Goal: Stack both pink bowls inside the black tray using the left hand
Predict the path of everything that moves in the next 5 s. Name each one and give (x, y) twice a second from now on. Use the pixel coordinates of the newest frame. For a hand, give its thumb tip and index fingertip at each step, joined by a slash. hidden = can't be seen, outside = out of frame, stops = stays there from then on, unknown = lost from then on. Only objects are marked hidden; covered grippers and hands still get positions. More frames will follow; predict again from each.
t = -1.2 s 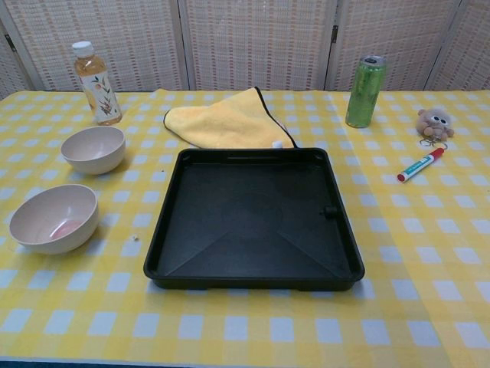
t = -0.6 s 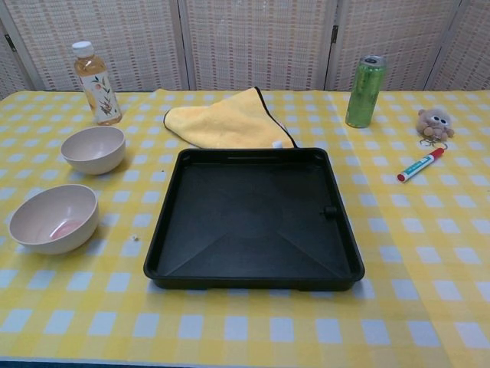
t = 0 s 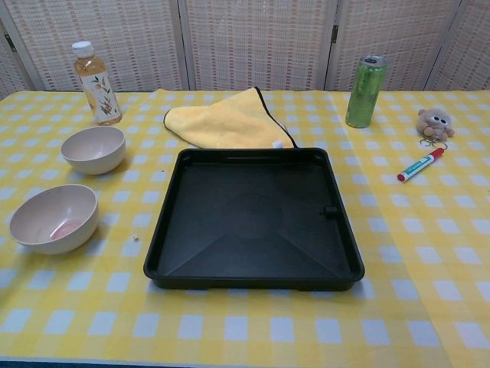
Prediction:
pink bowl with reddish spot: (55, 219) (55, 219) (56, 219) (67, 213) (73, 203) (119, 190) (177, 183) (206, 189) (214, 183) (225, 181) (226, 181)
left robot hand: outside (11, 257)/(25, 235) (34, 251)/(47, 230) (51, 250)/(51, 233) (55, 238)/(52, 220) (100, 226)/(99, 210) (154, 221)/(157, 207) (190, 224)/(200, 205) (211, 210)/(226, 186) (194, 189)/(212, 161) (118, 148)/(127, 129)

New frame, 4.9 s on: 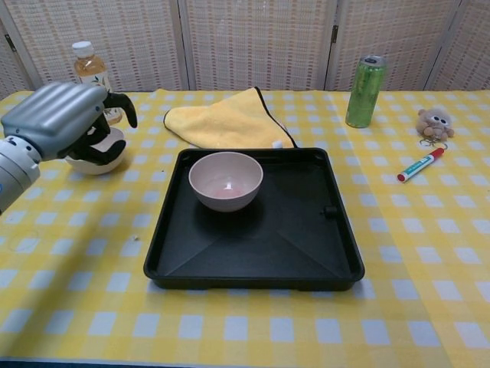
plain pink bowl: (93, 149) (93, 149) (93, 149) (96, 149) (106, 133) (147, 130) (202, 143) (219, 153) (222, 158) (223, 170) (223, 173)
left robot hand: (124, 143)/(134, 126) (96, 168)/(100, 143) (86, 169)/(90, 150) (90, 169)/(89, 157) (96, 160)/(93, 153) (130, 160)/(128, 152) (176, 174)/(179, 166) (195, 181)/(197, 174) (198, 187)/(199, 180) (202, 184)/(208, 176) (189, 175)/(208, 150)

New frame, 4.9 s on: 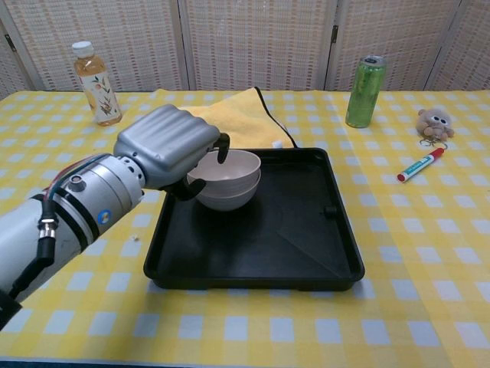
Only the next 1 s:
left robot hand: (204, 182)/(220, 162) (129, 148)/(157, 103) outside

